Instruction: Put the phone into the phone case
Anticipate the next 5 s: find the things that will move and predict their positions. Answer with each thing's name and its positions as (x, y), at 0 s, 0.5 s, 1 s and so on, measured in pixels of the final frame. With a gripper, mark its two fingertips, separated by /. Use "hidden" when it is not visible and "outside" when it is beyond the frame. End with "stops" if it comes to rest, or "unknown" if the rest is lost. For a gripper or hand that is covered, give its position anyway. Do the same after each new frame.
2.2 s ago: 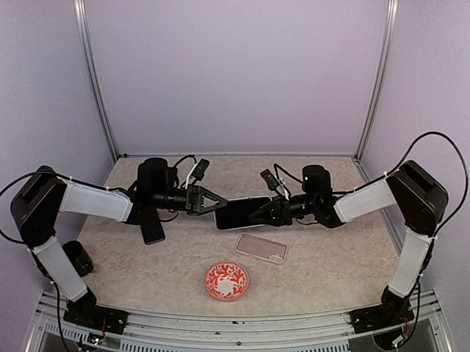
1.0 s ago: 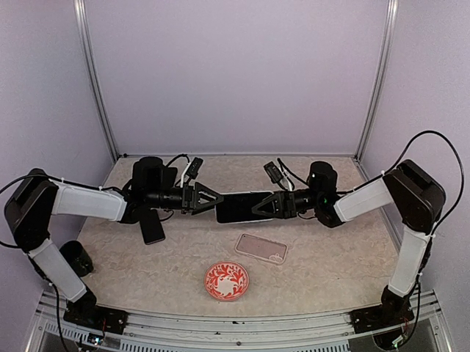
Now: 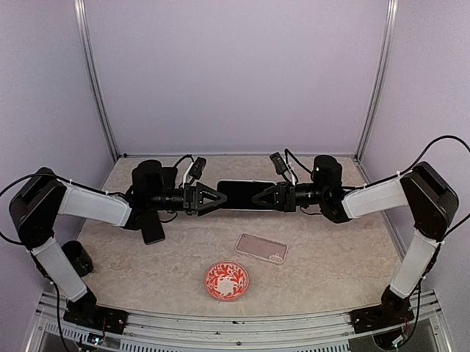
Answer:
robot's left gripper: (225, 203)/(226, 199) (226, 203)/(226, 202) (227, 204)/(227, 204) (227, 204)/(227, 204) (225, 204)/(226, 202) (217, 194)/(211, 189) (222, 197)/(216, 191) (223, 195)/(222, 194) (226, 198)/(226, 197) (226, 195)/(226, 194) (221, 198)/(223, 194)

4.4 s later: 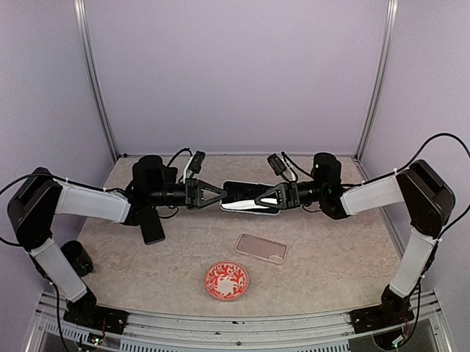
black smartphone: (251, 197) (249, 196) (248, 195) (249, 194) (249, 194) (250, 194) (250, 196) (250, 201) (249, 205) (248, 210) (244, 210)
pale blue phone case: (251, 198) (249, 197) (248, 195) (249, 194) (249, 194) (250, 194) (250, 196) (250, 201) (249, 205) (248, 210) (244, 211)
robot's left gripper: (226, 195)/(226, 195) (222, 197)/(224, 194) (220, 203)/(220, 198) (224, 202)/(222, 199) (224, 204)/(224, 203) (225, 202)/(225, 201) (200, 190)/(200, 188) (215, 183)/(216, 178) (230, 195)/(231, 194) (230, 197)/(230, 197) (221, 196)/(221, 196)
robot's right gripper: (255, 202)/(255, 202) (253, 201)/(253, 201) (254, 197)/(253, 197) (254, 197)/(253, 197) (254, 198)/(253, 198) (256, 198)/(256, 198) (262, 195)/(262, 194) (256, 206)/(255, 205) (254, 212)/(254, 211) (254, 214)/(254, 213) (250, 213)/(250, 212)

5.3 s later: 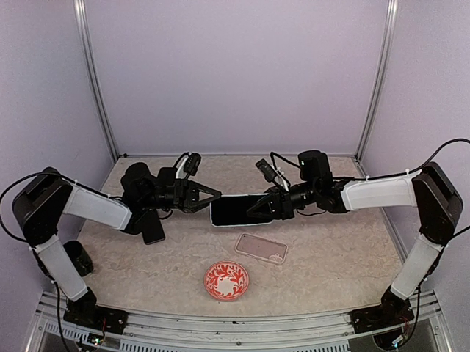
black smartphone: (241, 210) (250, 207) (248, 202) (247, 197) (246, 199) (248, 196) (239, 199) (235, 193) (230, 187) stops
pale blue phone case: (241, 210) (250, 208) (248, 202) (247, 198) (246, 199) (248, 197) (239, 200) (235, 194) (230, 188) stops
robot's left gripper: (220, 195)/(219, 194) (207, 182)/(203, 176) (212, 187)/(214, 180) (221, 194)/(229, 193) (225, 198)/(229, 198) (228, 196)/(229, 195) (217, 198)/(217, 198) (208, 187)/(209, 187) stops
robot's right gripper: (249, 213)/(249, 211) (255, 211)/(255, 210) (255, 210)/(255, 209) (252, 201)/(252, 201) (251, 201)/(251, 202) (253, 198)/(253, 199) (258, 196)/(256, 199) (258, 200)/(257, 202) (256, 195)/(255, 197) (254, 194)/(254, 195) (253, 192)/(254, 195)

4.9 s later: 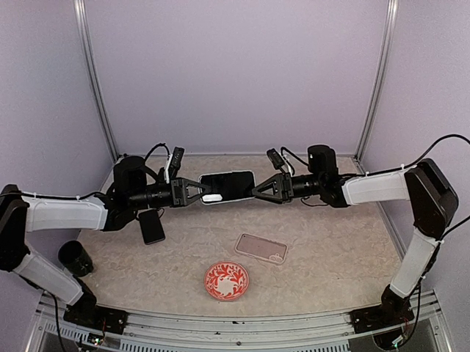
black smartphone: (228, 187) (220, 182) (227, 186) (237, 192) (246, 196) (243, 192) (244, 196) stops
pale blue phone case: (228, 188) (220, 183) (227, 187) (237, 193) (246, 197) (243, 193) (244, 197) stops
robot's left gripper: (208, 188)/(209, 188) (201, 185)/(202, 184) (212, 189)/(213, 188) (225, 199)/(225, 198) (224, 197)/(225, 196) (223, 193)/(223, 193) (206, 182)/(205, 179) (220, 184)/(224, 181) (226, 192)/(227, 192) (222, 195)/(223, 195) (218, 194)/(222, 191)
robot's right gripper: (253, 192)/(254, 195) (256, 188)/(258, 192) (256, 190)/(258, 192) (256, 188)/(255, 189) (259, 190)/(256, 191) (258, 192)/(258, 192) (259, 196)/(258, 197) (259, 198)/(258, 198) (260, 200)/(259, 201) (259, 201)/(258, 201) (257, 198)/(257, 199)

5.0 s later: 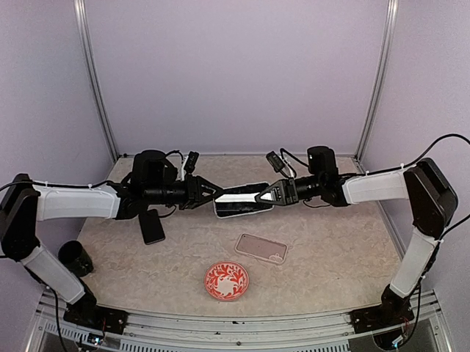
black smartphone: (243, 199) (249, 184) (250, 174) (250, 176) (250, 177) (250, 182) (250, 187) (250, 190) (247, 192) (244, 195) (242, 198)
pale blue phone case: (243, 200) (249, 185) (250, 175) (250, 177) (250, 178) (250, 182) (250, 188) (250, 191) (247, 193) (244, 195) (242, 198)
robot's left gripper: (218, 194)/(222, 191) (210, 193)/(220, 183) (218, 191)/(226, 179) (228, 183)/(232, 174) (231, 183)/(232, 181) (224, 192)/(234, 182) (204, 178)/(225, 174) (211, 175)/(232, 194) (230, 174)/(243, 205) (236, 187)/(242, 219) (233, 181)/(240, 214)
robot's right gripper: (257, 198)/(257, 199) (261, 182)/(261, 182) (262, 174)/(263, 176) (263, 177)/(263, 179) (263, 179)/(263, 180) (261, 182)/(262, 184) (262, 186)/(262, 187) (261, 191)/(262, 192) (259, 193)/(259, 194) (255, 194)/(256, 195) (252, 198)/(253, 198)

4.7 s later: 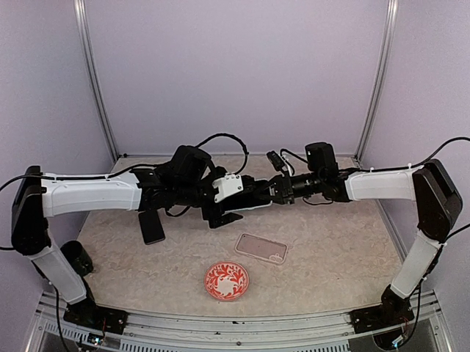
black smartphone: (243, 196) (241, 199) (240, 201) (239, 203) (238, 204) (237, 205) (231, 196) (218, 180) (198, 171) (190, 170) (189, 174)
pale blue phone case: (243, 197) (241, 200) (240, 202) (239, 203) (238, 205) (237, 206) (231, 197) (218, 181) (198, 171) (190, 171) (189, 174)
robot's left gripper: (234, 184)/(241, 217) (234, 183)/(240, 217) (241, 190)/(246, 224) (243, 191)/(248, 223) (245, 194)/(249, 220) (244, 195)/(249, 221) (236, 185)/(245, 208) (217, 175)/(232, 191) (191, 167)/(209, 172) (186, 166)/(205, 167) (183, 171)/(201, 170)
robot's right gripper: (254, 195)/(255, 196) (251, 199)/(252, 200) (250, 201)/(250, 202) (249, 202)/(249, 202) (248, 204)/(248, 204) (246, 198)/(248, 202) (253, 191)/(257, 195) (268, 186)/(275, 190) (269, 187)/(277, 191) stops

